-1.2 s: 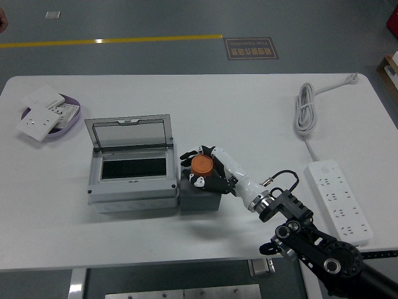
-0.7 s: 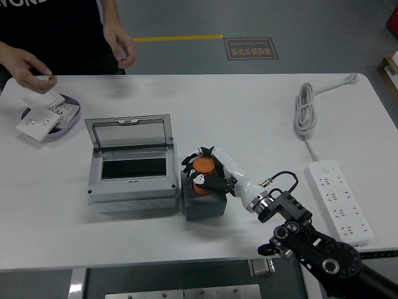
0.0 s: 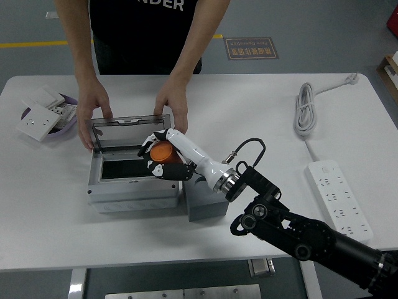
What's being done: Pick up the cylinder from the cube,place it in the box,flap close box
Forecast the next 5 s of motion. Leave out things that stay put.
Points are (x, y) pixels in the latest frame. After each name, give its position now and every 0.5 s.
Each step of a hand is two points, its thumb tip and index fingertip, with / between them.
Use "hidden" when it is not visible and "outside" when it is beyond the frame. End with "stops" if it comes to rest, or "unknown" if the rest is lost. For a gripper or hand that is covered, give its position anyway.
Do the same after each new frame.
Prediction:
orange cylinder: (167, 155) (142, 149) (142, 150) (147, 157) (133, 165) (114, 173) (116, 172) (123, 171) (136, 171) (152, 169) (158, 169)
transparent hinged box lid: (130, 133) (130, 133) (130, 133) (130, 133) (130, 133) (131, 133) (130, 135) (130, 138) (131, 155) (132, 165) (132, 165)
white and black robot hand: (147, 161)/(138, 155) (118, 158)/(111, 155) (120, 160)/(114, 157) (128, 170)/(120, 160) (119, 179)/(109, 155) (87, 168)/(80, 127) (104, 144)/(101, 106) (124, 153)/(120, 116) (127, 183)/(120, 147) (146, 164)/(140, 139) (198, 114)/(193, 98)
human hand on the left: (110, 120)/(91, 149) (111, 120)/(92, 149) (112, 119)/(92, 149) (113, 119)/(92, 149) (113, 119)/(92, 149) (113, 119)/(93, 149) (114, 120)/(92, 149) (113, 122)/(91, 149) (111, 125)/(86, 153) (49, 68)/(41, 88) outside
human hand on the right: (157, 118)/(182, 138) (158, 117)/(177, 142) (159, 116)/(177, 141) (159, 116)/(177, 141) (159, 117)/(176, 142) (159, 117)/(176, 144) (159, 118)/(177, 147) (159, 118)/(179, 145) (161, 126)/(183, 147) (105, 89)/(117, 101) outside

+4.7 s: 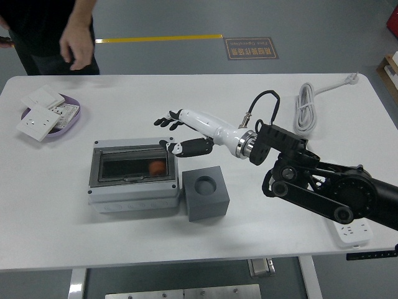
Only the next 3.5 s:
white and black robot hand: (160, 143)/(154, 123) (223, 94)/(218, 80) (275, 99)/(273, 85) (267, 107)/(272, 92) (272, 106)/(278, 91) (279, 105)/(286, 90) (285, 102)/(293, 88) (287, 100)/(295, 87)

